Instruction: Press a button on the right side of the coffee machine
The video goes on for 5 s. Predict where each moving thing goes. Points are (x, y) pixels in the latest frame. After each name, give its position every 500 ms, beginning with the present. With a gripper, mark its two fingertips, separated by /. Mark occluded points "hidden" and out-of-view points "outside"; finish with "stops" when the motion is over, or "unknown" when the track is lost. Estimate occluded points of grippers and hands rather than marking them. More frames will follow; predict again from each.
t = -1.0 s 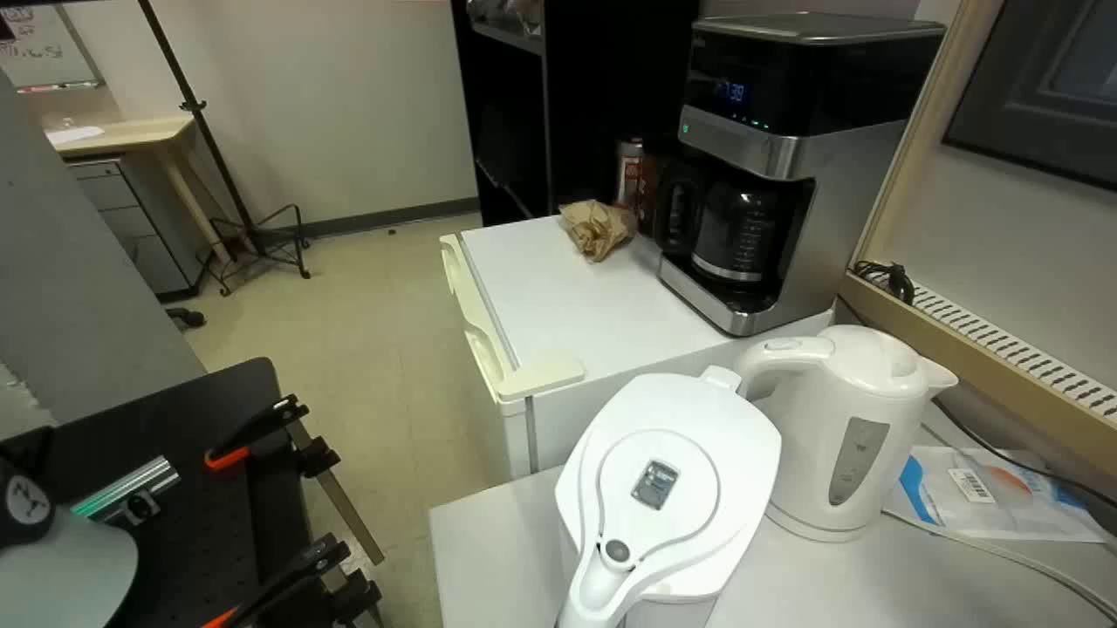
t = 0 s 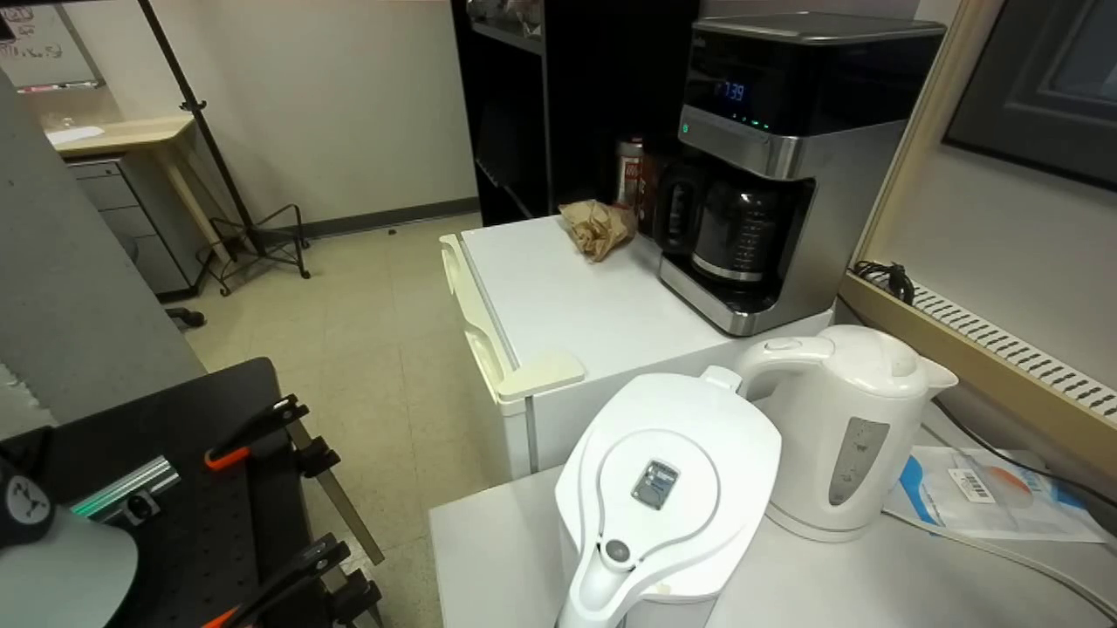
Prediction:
black robot gripper: outside (353, 47)/(384, 19) (513, 99)/(541, 89) (629, 112)/(645, 105) (689, 121)/(701, 114) (724, 130)/(735, 123) (733, 141)/(743, 136) (745, 141)/(753, 134) (728, 134)/(738, 127) (710, 126)/(720, 120) (695, 119)/(705, 113)

